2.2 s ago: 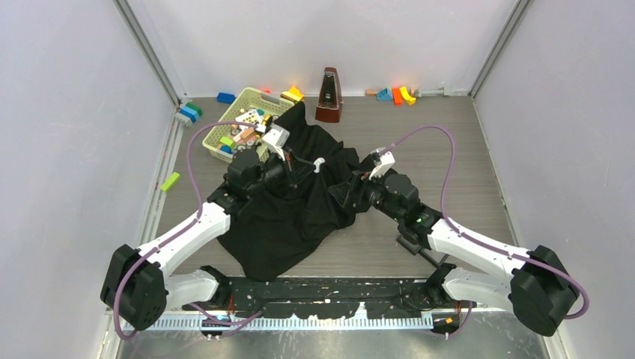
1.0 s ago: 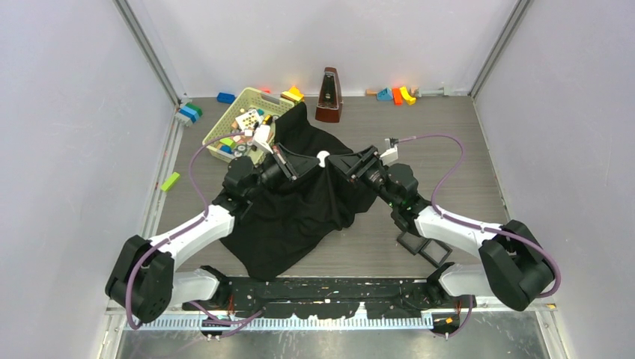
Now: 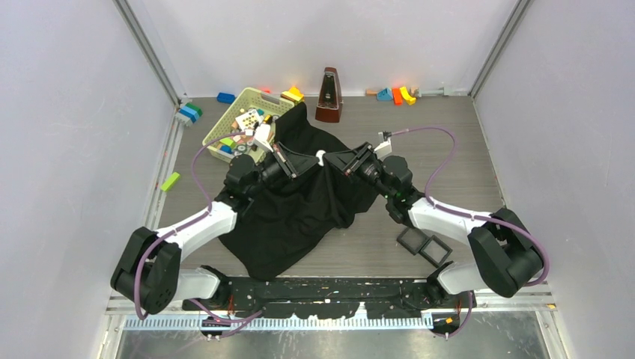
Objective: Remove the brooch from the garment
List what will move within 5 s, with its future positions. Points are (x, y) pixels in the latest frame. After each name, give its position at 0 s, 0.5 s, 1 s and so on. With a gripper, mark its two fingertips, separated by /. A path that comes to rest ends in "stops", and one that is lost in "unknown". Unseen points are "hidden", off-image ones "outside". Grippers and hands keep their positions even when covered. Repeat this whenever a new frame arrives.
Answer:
round white brooch: (320, 157) (319, 160) (319, 166) (293, 194) hidden hidden (287, 197) (287, 197) (286, 198) (285, 196) (281, 193)
robot's left gripper: (318, 158)/(318, 158) (318, 159)/(318, 159) (318, 165)/(318, 165) (326, 169)/(326, 169) (306, 176)/(310, 176) (283, 195)/(294, 194) (275, 221)/(283, 220) (274, 204)/(285, 202) (279, 198)/(288, 195) (279, 199)/(288, 195) (281, 193)/(281, 193)
robot's right gripper: (325, 156)/(326, 158) (323, 160)/(325, 162) (322, 167)/(324, 168) (307, 186)/(309, 186) (313, 184)/(314, 184) (331, 209)/(332, 209) (366, 209)/(366, 209) stops

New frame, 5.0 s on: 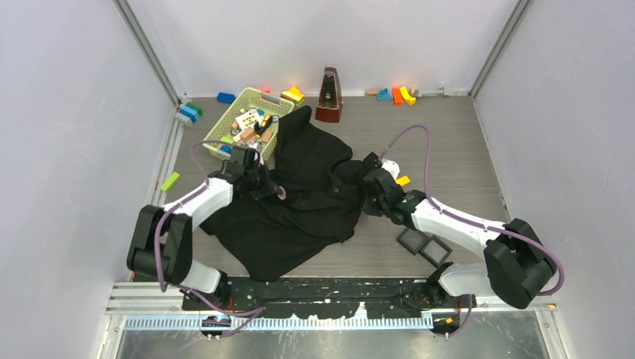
round white brooch: (281, 192) (279, 185) (303, 186) (316, 185) (321, 189) (321, 190) (324, 188) (339, 182) (346, 180) (342, 187) (341, 188)
robot's left gripper: (280, 192)/(280, 191) (279, 183)/(279, 183) (302, 185)/(303, 185) (315, 183)/(315, 183) (320, 187)/(320, 187) (320, 189)/(321, 189) (314, 180)/(322, 190) (312, 173)/(326, 196) (331, 168)/(339, 200) (339, 168)/(344, 198) (344, 177)/(347, 198)
robot's right gripper: (363, 205)/(364, 205) (360, 202)/(372, 205) (353, 188)/(372, 190) (331, 193)/(340, 189) (323, 194)/(326, 190) (324, 193)/(324, 193) (328, 191)/(328, 191) (345, 180)/(345, 180) (349, 186)/(349, 186) (346, 191)/(346, 191) (344, 192)/(344, 192)

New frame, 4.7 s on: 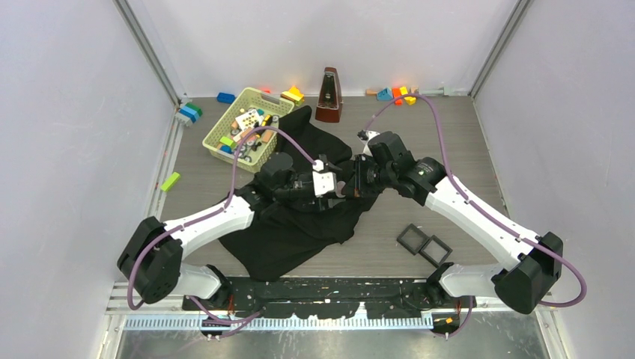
round white brooch: (341, 188) (341, 188) hidden (330, 162) (330, 153) (325, 147) (326, 144) (330, 142) (333, 143) (333, 145) (336, 155)
robot's left gripper: (342, 172)/(346, 199) (345, 178)/(346, 199) (345, 184)/(346, 199) (336, 163)/(338, 172) (339, 158)/(337, 165) (332, 146)/(332, 155) (334, 140)/(335, 150) (338, 138)/(339, 148) (343, 141)/(343, 151) (340, 141)/(341, 159) (325, 157)/(330, 181)
robot's right gripper: (345, 192)/(345, 192) (344, 193)/(344, 193) (337, 192)/(350, 192) (355, 174)/(371, 175) (355, 164)/(368, 167) (343, 155)/(349, 162) (343, 134)/(333, 152) (341, 130)/(328, 150) (337, 135)/(327, 151) (333, 141)/(330, 146) (342, 154)/(341, 156)

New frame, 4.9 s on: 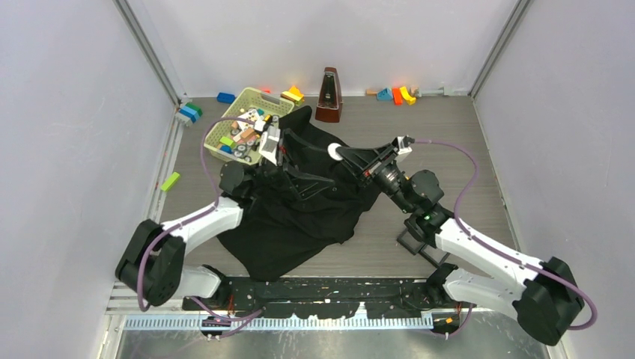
round white brooch: (335, 152) (337, 162) (339, 172) stops
robot's left gripper: (331, 153)/(333, 179) (312, 159)/(321, 165) (331, 168)/(333, 166) (328, 165)/(329, 163) (331, 168)/(331, 167) stops
robot's right gripper: (338, 149)/(336, 152) (344, 164)/(346, 165) (339, 172)/(341, 171) (340, 171)/(342, 170) (338, 172)/(340, 171) (335, 172)/(339, 172) (334, 171)/(342, 170) (342, 166)/(345, 166) (338, 169)/(339, 169) stops

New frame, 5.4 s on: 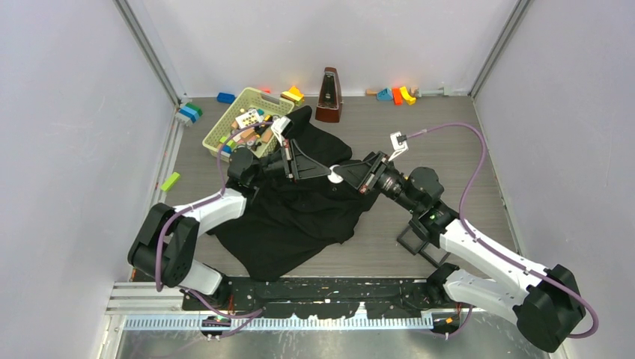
round white brooch: (335, 174) (334, 170) (333, 167) (332, 164) (337, 174) (336, 181) (336, 181) (333, 182) (340, 206) (299, 200) (319, 208)
robot's left gripper: (331, 170)/(331, 170) (330, 167)/(330, 167) (329, 163)/(329, 163) (329, 161)/(329, 161) (330, 169)/(330, 169) (331, 177)/(331, 177) (330, 177)/(330, 177) (328, 178)/(328, 178) (344, 211)/(344, 211) (297, 197)/(297, 197) (316, 205)/(316, 205)
robot's right gripper: (335, 169)/(335, 169) (333, 165)/(333, 165) (331, 162)/(332, 162) (330, 159)/(332, 158) (327, 166)/(335, 163) (327, 178)/(340, 175) (349, 155)/(356, 163) (356, 156)/(364, 171) (391, 180)/(414, 197) (409, 210)/(434, 228) (427, 225)/(448, 247)

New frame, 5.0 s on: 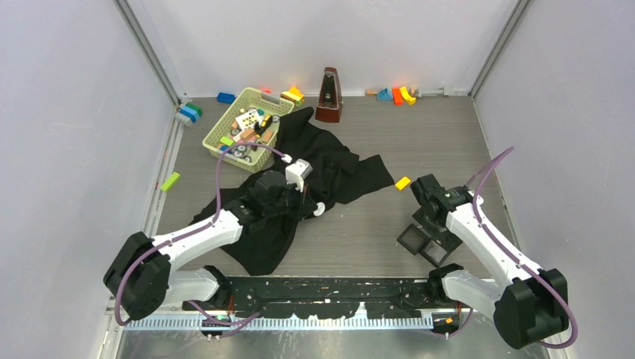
black square box half: (413, 239) (413, 239) (413, 239) (413, 239) (409, 239) (399, 232) stops
black square box half: (436, 251) (436, 251) (436, 251) (436, 251) (435, 250) (426, 237) (384, 200) (347, 198) (332, 215) (330, 221) (330, 223)
robot's left gripper: (316, 205)/(316, 205) (319, 205)/(319, 205) (320, 205)/(320, 205) (321, 205)/(321, 205) (320, 205)/(320, 205) (320, 205)/(320, 205) (319, 208)/(319, 208) (314, 199)/(314, 199) (319, 203)/(319, 204) (324, 214)/(324, 214) (325, 216)/(325, 216)
robot's right gripper: (426, 225)/(448, 247) (421, 228)/(435, 244) (427, 229)/(438, 242) (429, 232)/(436, 240) (429, 237)/(433, 242) (432, 221)/(432, 222) (391, 183)/(391, 183) (345, 183)/(345, 183) (335, 199)/(335, 199) (333, 204)/(333, 204) (332, 206)/(332, 206)

